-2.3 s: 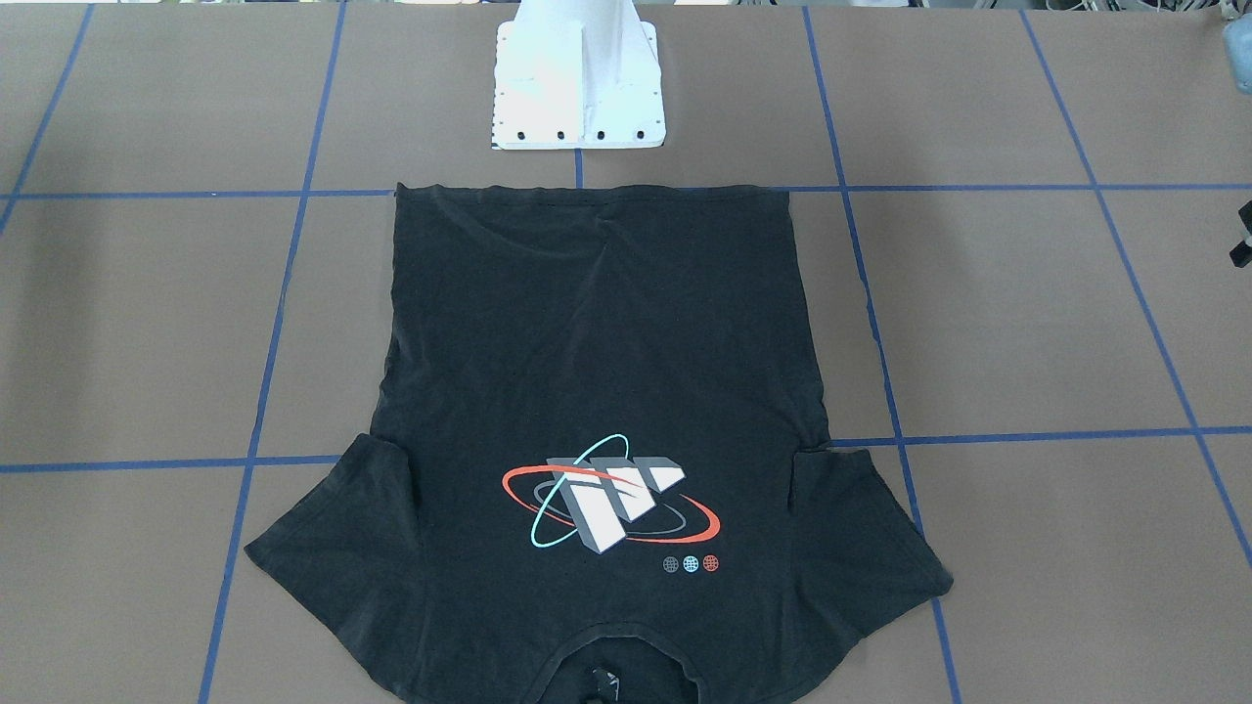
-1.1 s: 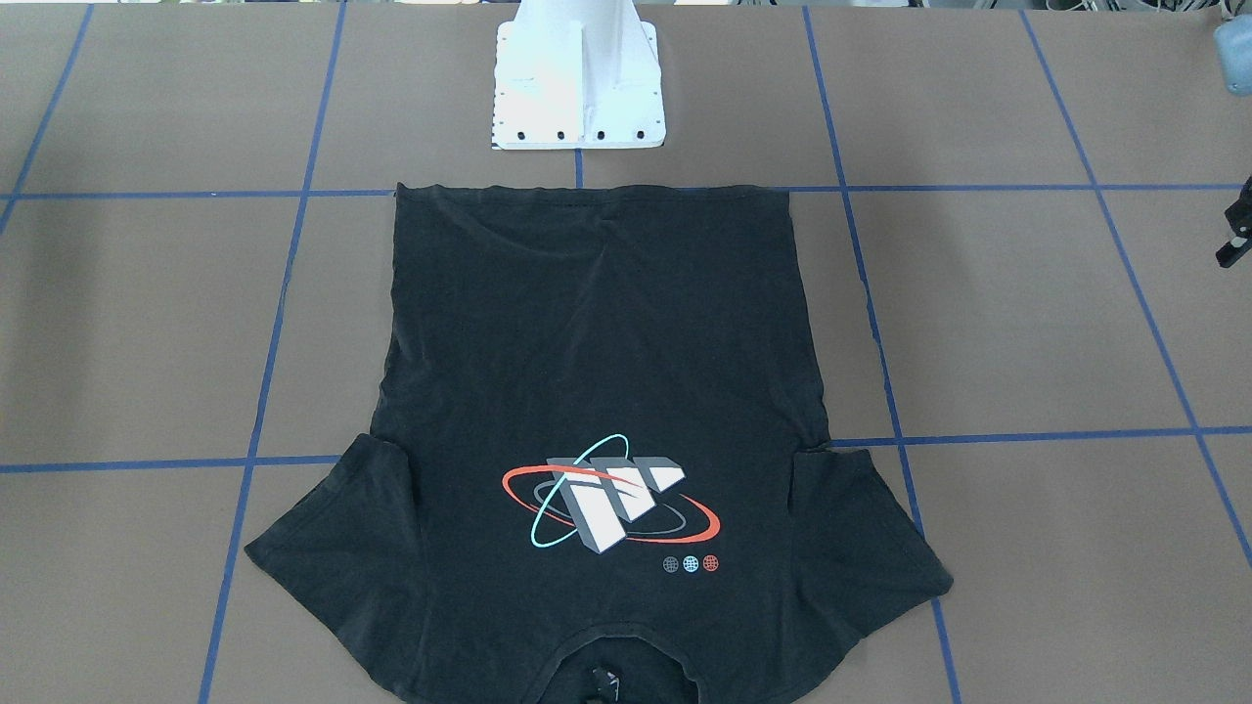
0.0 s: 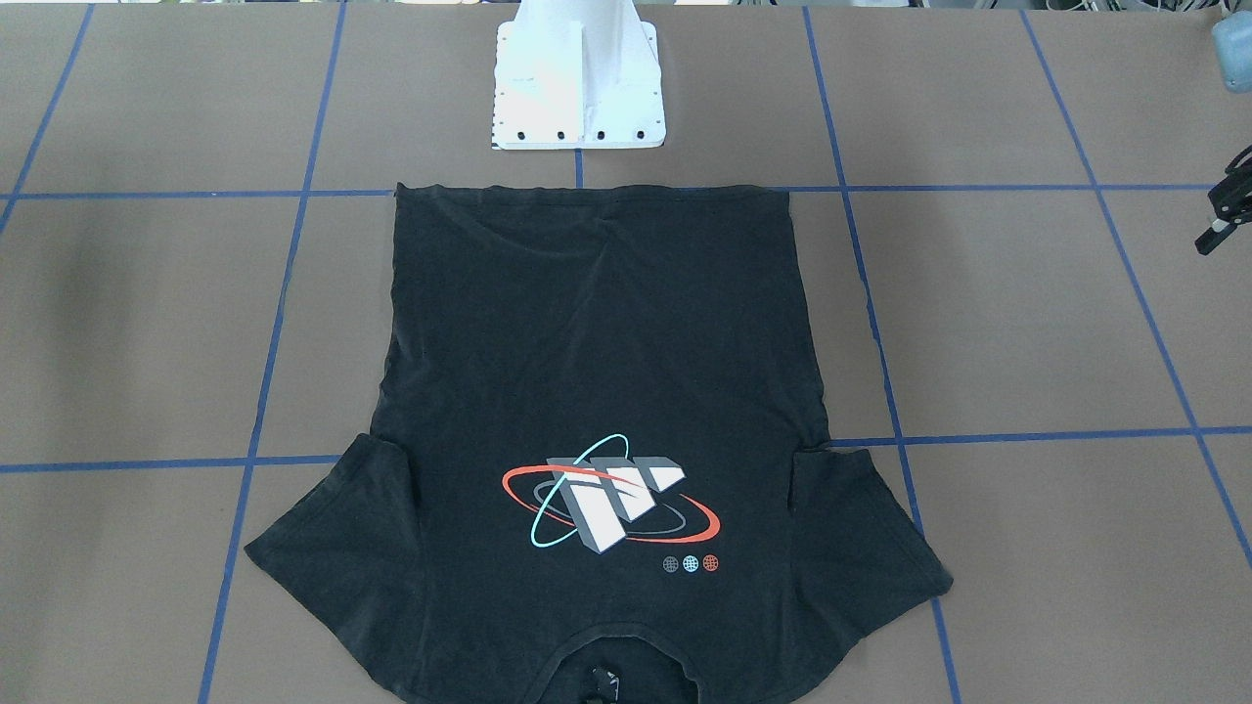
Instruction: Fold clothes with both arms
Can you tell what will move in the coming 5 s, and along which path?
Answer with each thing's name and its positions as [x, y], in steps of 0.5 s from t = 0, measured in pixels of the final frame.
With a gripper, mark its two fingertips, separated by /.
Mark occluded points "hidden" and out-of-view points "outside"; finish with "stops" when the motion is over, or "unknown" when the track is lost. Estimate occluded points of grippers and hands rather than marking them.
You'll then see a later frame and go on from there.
robot's right gripper: [11, 428]/outside [189, 508]/[113, 508] [260, 538]/[186, 534] [271, 554]/[204, 551] [280, 550]/[217, 548] [285, 543]/[228, 542] [275, 544]/[239, 543] [254, 548]/[253, 548] [297, 546]/[297, 546] [413, 553]/[412, 553] [455, 561]/[455, 561]

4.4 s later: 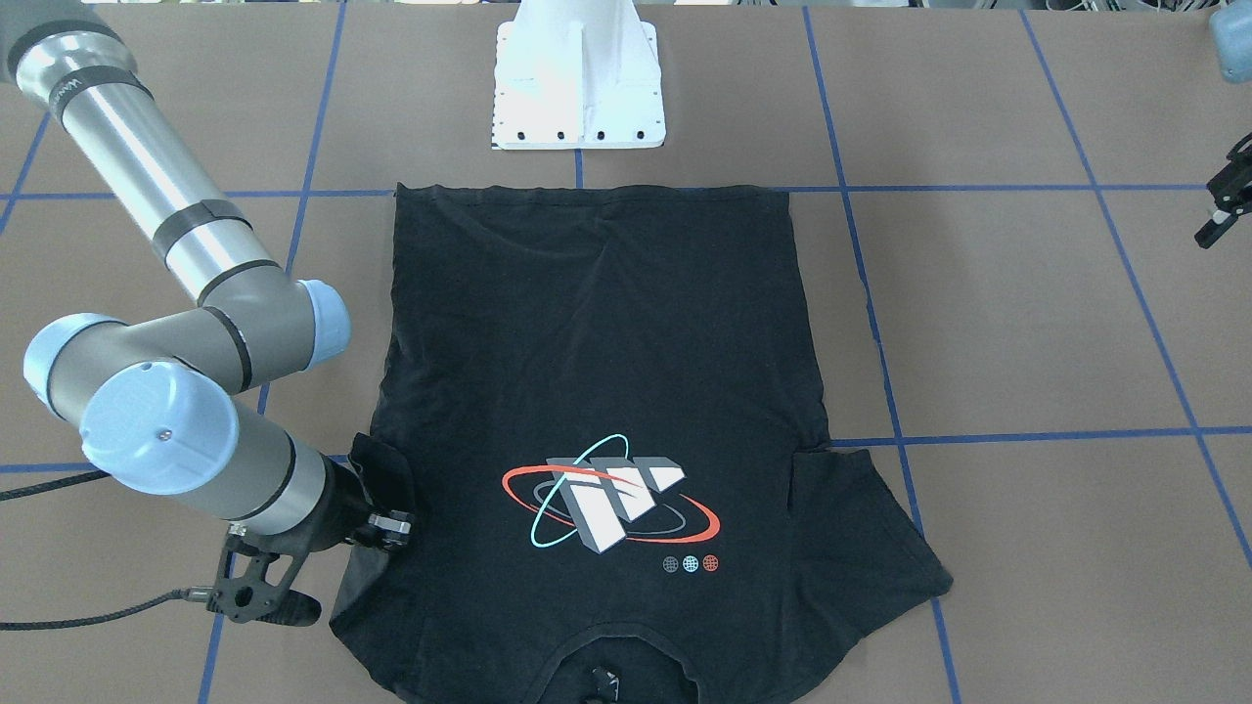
robot's left gripper: outside/[1205, 247] outside/[1206, 253] outside/[1208, 285] [1191, 438]/[1105, 396] [1017, 542]/[943, 506] [1004, 583]/[938, 555] [984, 595]/[926, 576] [967, 593]/[923, 579] [959, 590]/[922, 578] [955, 588]/[928, 579] [962, 595]/[961, 595]
robot's right gripper: [393, 545]/[393, 545] [447, 563]/[447, 563] [488, 555]/[463, 552] [507, 535]/[432, 530] [416, 488]/[344, 486] [385, 467]/[314, 467] stops

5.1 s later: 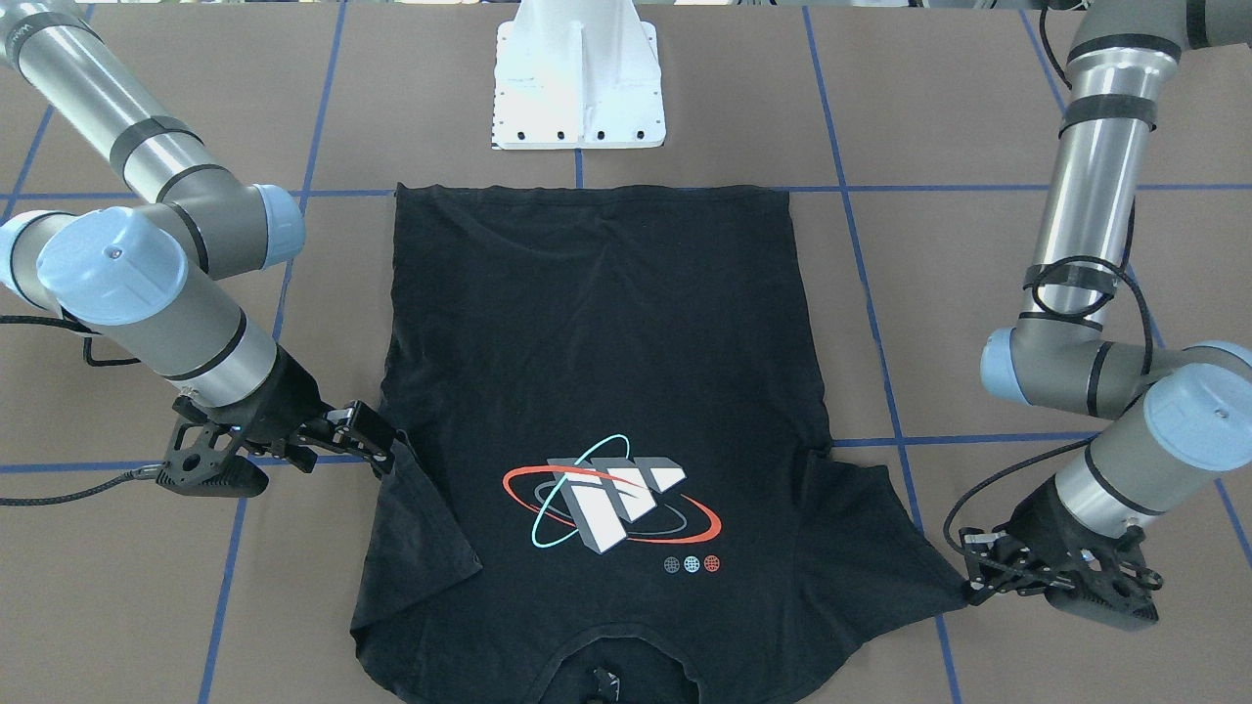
robot's left gripper: [965, 597]/[964, 596] [916, 570]/[916, 570] [770, 554]/[770, 554] [738, 560]/[738, 560] [748, 564]/[711, 561] [780, 483]/[706, 462] [813, 410]/[744, 379] [834, 410]/[761, 380] [841, 412]/[768, 385] [860, 402]/[788, 375] [863, 399]/[791, 373]
robot's right gripper: [388, 467]/[316, 467] [386, 468]/[314, 467] [383, 471]/[312, 470] [379, 478]/[308, 475] [388, 478]/[318, 474] [426, 438]/[366, 422] [408, 288]/[361, 268] [430, 222]/[388, 204] [419, 209]/[378, 191] [424, 199]/[387, 183] [421, 195]/[390, 182]

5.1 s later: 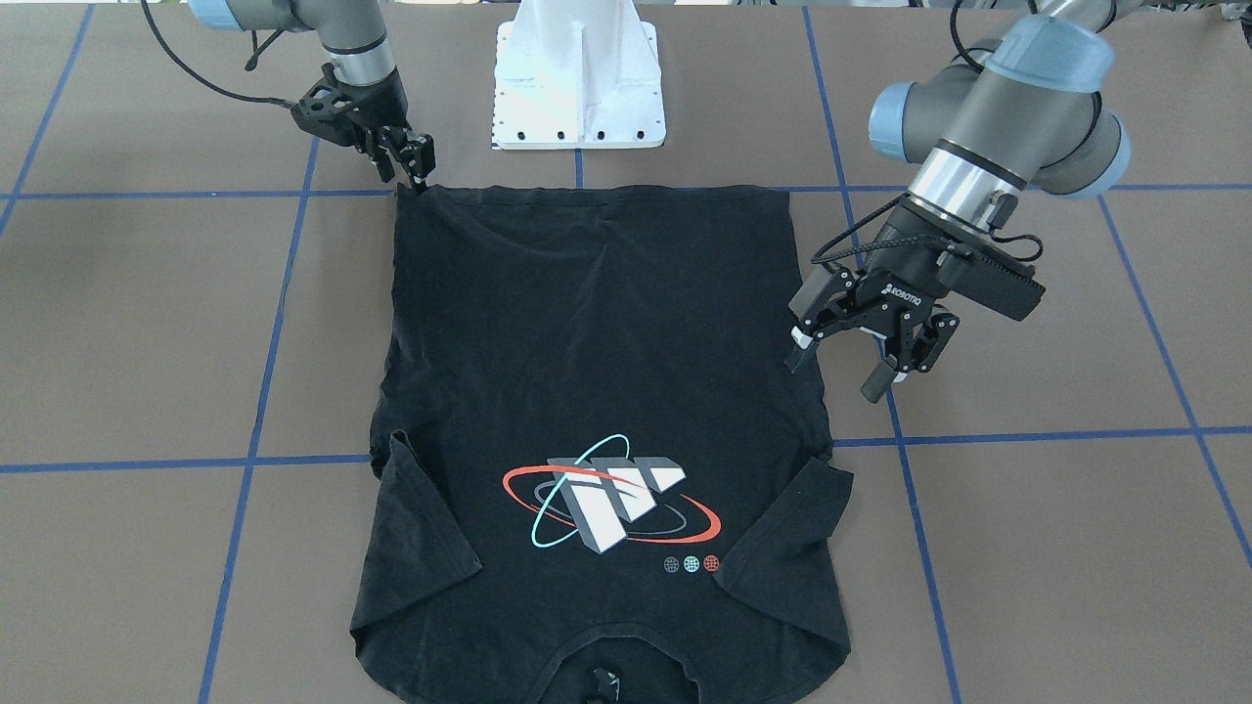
black printed T-shirt: [601, 458] [601, 458] [600, 457] [590, 451] [583, 441] [576, 432] stops
robot's left gripper: [864, 399]/[791, 372] [864, 397]/[792, 370] [852, 386]/[783, 359] [810, 287]/[754, 268] [807, 221]/[758, 214] [775, 183]/[734, 180] [766, 176]/[733, 174] [770, 178]/[738, 177] [769, 182]/[743, 182] [759, 182]/[751, 182] [754, 163]/[753, 163]
robot's right gripper: [420, 195]/[391, 183] [409, 191]/[405, 190] [408, 179]/[408, 178] [384, 161]/[384, 161] [377, 148]/[377, 148] [380, 140]/[380, 140] stops

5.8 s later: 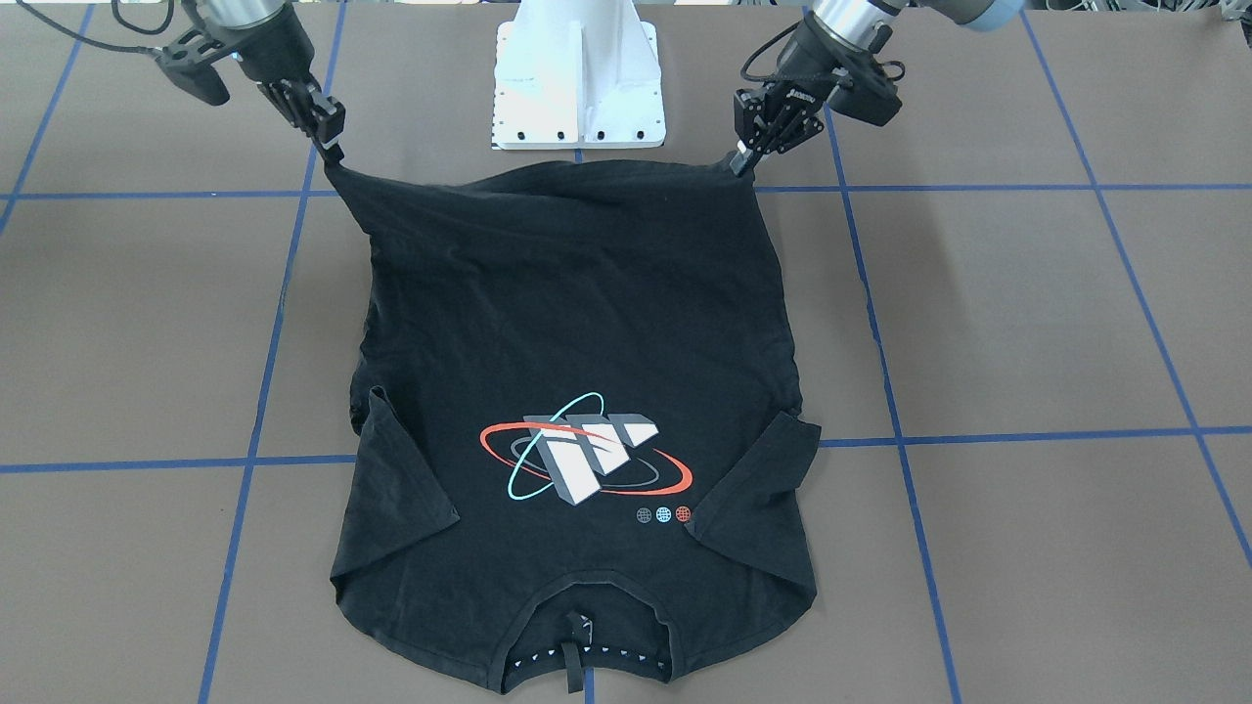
black printed T-shirt: [573, 420] [575, 462] [577, 481] [579, 497] [581, 513] [583, 517] stops
robot's left gripper: [738, 178]/[737, 178] [797, 275]/[796, 275] [829, 356]/[828, 356] [839, 479]/[837, 479] [851, 532]/[850, 532] [848, 561]/[847, 561] [855, 571]/[854, 571] [874, 575]/[849, 580] [901, 573]/[840, 579] stops
robot's right gripper: [337, 164]/[337, 164] [321, 235]/[321, 235] [295, 317]/[295, 317] [300, 426]/[299, 426] [299, 504]/[299, 504] [310, 555]/[310, 555] [308, 580]/[308, 580] [331, 599]/[315, 583] [363, 562]/[326, 524] [400, 428]/[364, 400] [399, 410]/[366, 386]

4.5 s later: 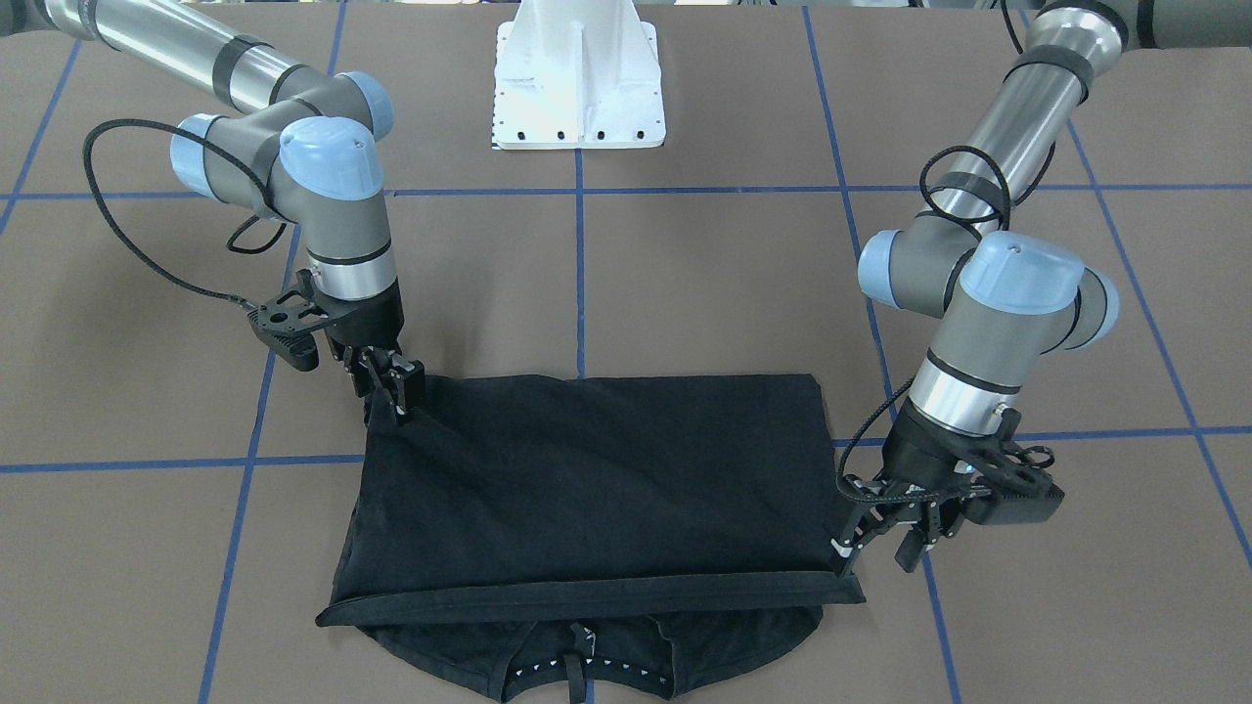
black printed T-shirt: [591, 522] [591, 522] [591, 522] [588, 515] [584, 503] [559, 437] [534, 370] [528, 356] stops
robot's left gripper: [900, 569]/[837, 573] [902, 565]/[840, 569] [904, 564]/[842, 567] [906, 563]/[844, 566] [907, 559]/[845, 562] [906, 544]/[844, 545] [892, 517]/[831, 514] [841, 426]/[786, 416] [784, 380]/[733, 377] [778, 373]/[741, 373] [773, 376]/[740, 376]
robot's right gripper: [401, 427]/[365, 399] [399, 410]/[366, 385] [395, 403]/[378, 391] [382, 384]/[381, 383] [393, 295]/[392, 295] [432, 168]/[431, 168] [446, 128]/[430, 115] [419, 135]/[379, 100] [378, 163]/[335, 127] [367, 178]/[322, 141] [367, 178]/[323, 142]

